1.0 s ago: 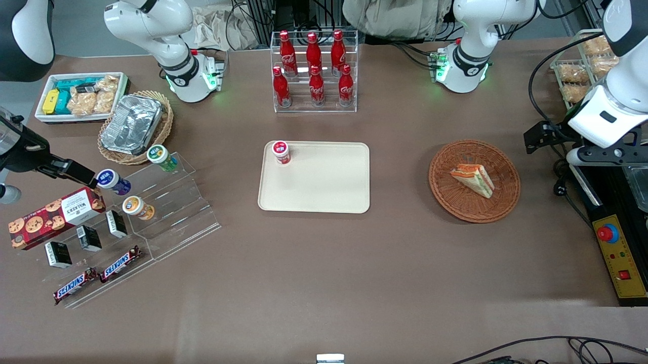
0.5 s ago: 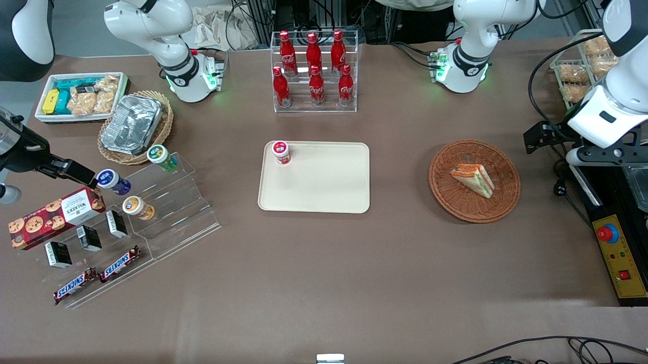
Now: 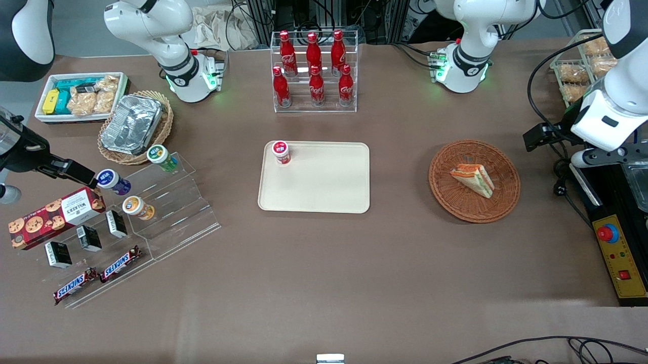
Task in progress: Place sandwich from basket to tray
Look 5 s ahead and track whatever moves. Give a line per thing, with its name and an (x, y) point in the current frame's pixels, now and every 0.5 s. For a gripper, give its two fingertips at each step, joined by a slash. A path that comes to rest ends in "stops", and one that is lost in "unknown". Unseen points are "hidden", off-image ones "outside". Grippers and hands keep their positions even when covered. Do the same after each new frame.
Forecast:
wrapped triangular sandwich: (474, 179) (474, 179) (474, 179) (474, 179) (474, 179) (474, 179) (474, 179) (474, 180) (484, 177) (487, 171) (478, 166)
gripper: (528, 149)/(567, 143) (522, 152)/(557, 139) (505, 166)/(529, 148) (485, 174)/(501, 155) (482, 178)/(494, 158) (479, 186)/(488, 165) (473, 187)/(483, 166) (469, 186)/(477, 170) (480, 179)/(483, 174) (499, 168)/(503, 164) (489, 156)/(495, 154)

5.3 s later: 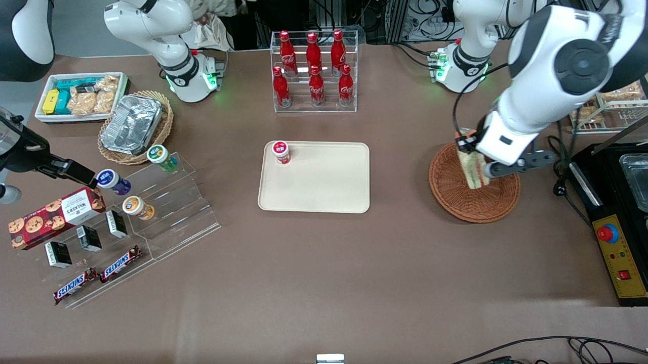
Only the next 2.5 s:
wrapped triangular sandwich: (473, 163) (424, 163) (384, 175) (359, 184) (354, 190) (352, 194)
gripper: (468, 152)/(474, 150) (420, 150)/(426, 149) (371, 162)/(377, 162) (354, 165)/(358, 166) (346, 173)/(350, 174) (342, 177)/(358, 178)

